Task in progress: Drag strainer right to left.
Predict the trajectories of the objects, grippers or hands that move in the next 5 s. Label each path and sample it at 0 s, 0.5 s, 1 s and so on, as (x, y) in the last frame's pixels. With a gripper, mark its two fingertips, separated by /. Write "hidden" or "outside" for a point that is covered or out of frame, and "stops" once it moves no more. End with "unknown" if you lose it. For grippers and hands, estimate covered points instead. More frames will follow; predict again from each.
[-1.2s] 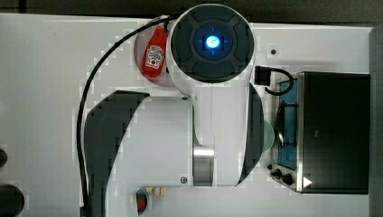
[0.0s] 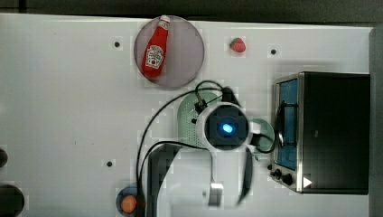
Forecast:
green oval strainer: (203, 129) (203, 129) (201, 129) (189, 129) (184, 129) (178, 130) (163, 133) (142, 141) (126, 138) (112, 136) (97, 136)
gripper: (215, 142)/(201, 115) (198, 149)/(193, 124) (187, 139)/(185, 116) (181, 140)/(178, 116) (171, 142)/(167, 118) (163, 145)/(160, 121) (145, 146)/(145, 121) (123, 153)/(122, 129) (103, 147)/(103, 122) (89, 141)/(90, 116) (77, 147)/(78, 122)

